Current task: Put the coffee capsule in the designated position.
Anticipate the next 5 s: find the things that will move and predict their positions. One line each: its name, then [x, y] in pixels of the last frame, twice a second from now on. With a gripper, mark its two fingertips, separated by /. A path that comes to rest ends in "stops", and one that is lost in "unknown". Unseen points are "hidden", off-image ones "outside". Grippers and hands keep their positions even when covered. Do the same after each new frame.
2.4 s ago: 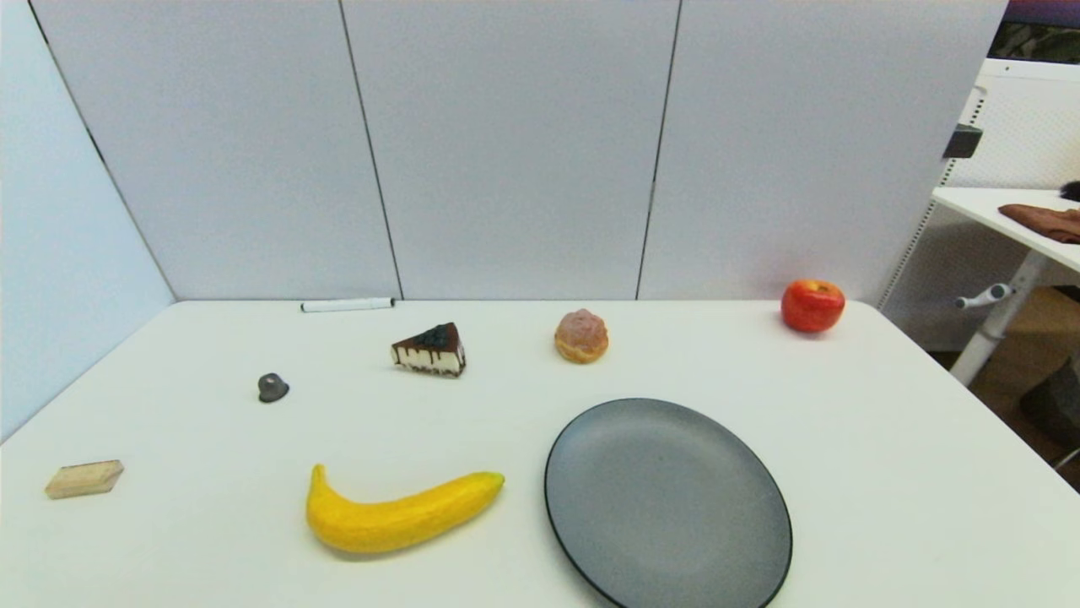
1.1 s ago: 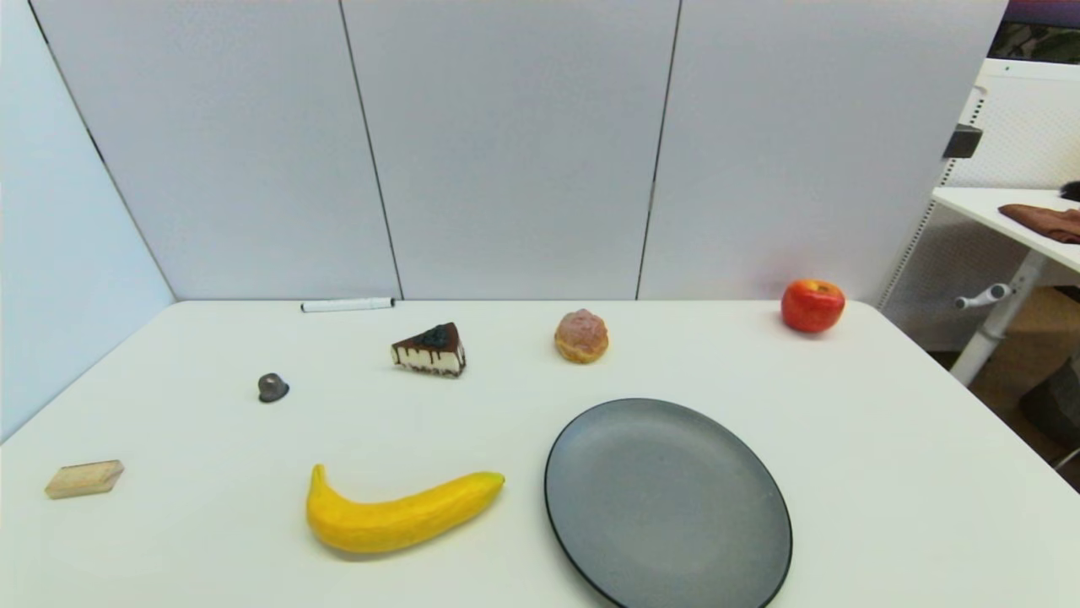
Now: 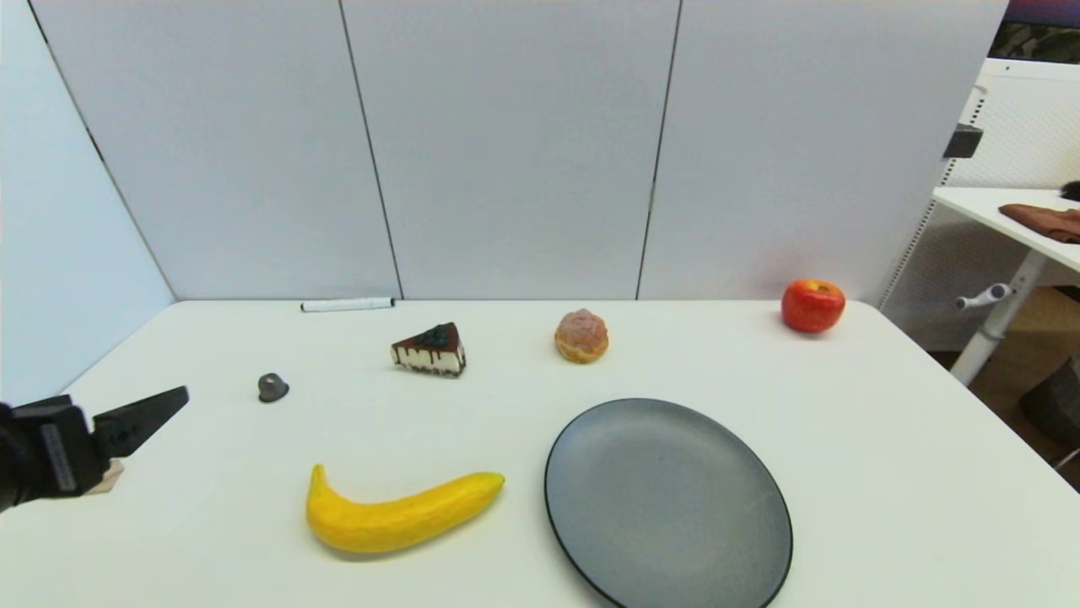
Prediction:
robot's left gripper: [69, 407]/[182, 400] [175, 376]/[264, 370] [190, 367]/[274, 365] [190, 391]/[271, 398] [206, 375]/[281, 384] [229, 371]/[298, 380] [241, 380]/[308, 388] [247, 374]/[312, 382] [237, 374]/[304, 380] stops

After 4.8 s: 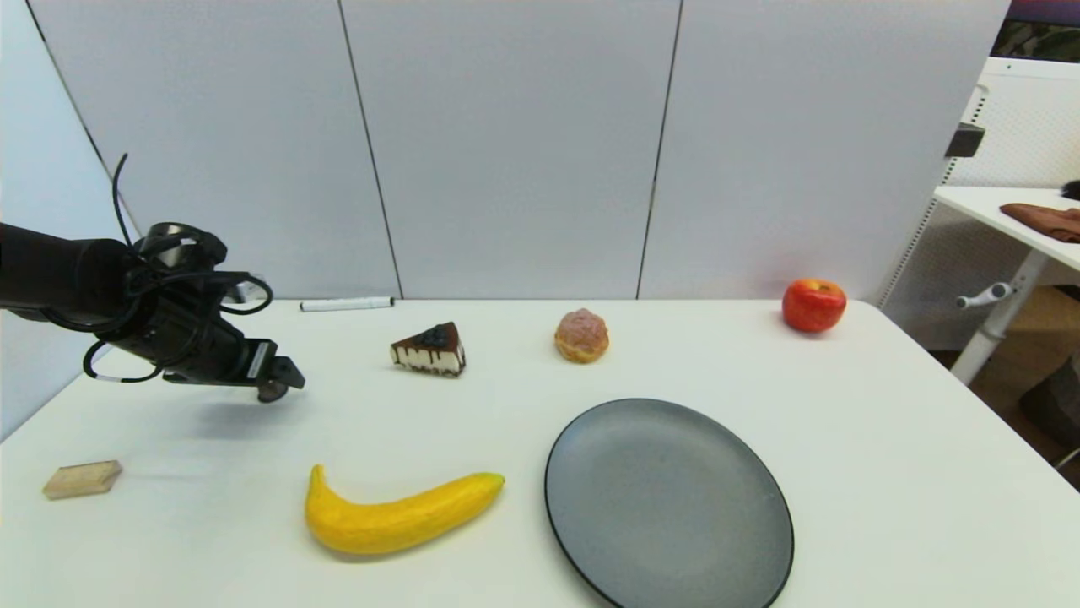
dark coffee capsule: [272, 388] [272, 388] [268, 389] [263, 389] [268, 368] [310, 313] [424, 314] [539, 316] [594, 350] [611, 372] [613, 373]
robot's left gripper: [236, 378]/[303, 385] [238, 380]/[304, 386] [249, 380]/[294, 385] [266, 380]/[276, 381] [264, 370]/[273, 371] [303, 294]/[312, 295] [434, 269]/[443, 270] [545, 297]/[555, 300] [600, 332]/[610, 336] [616, 356]/[627, 361] [597, 339]/[641, 358]

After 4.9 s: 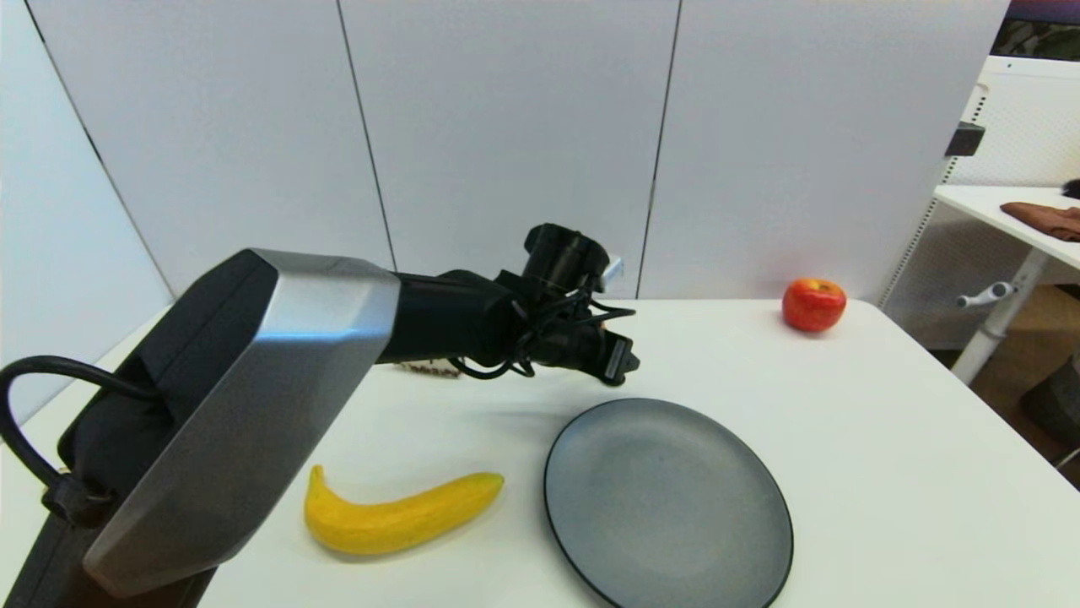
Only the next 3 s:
robot's left gripper: [599, 346]/[640, 363] [489, 299]/[545, 328] [216, 366]/[295, 408] [2, 528]/[129, 566] outside outside outside

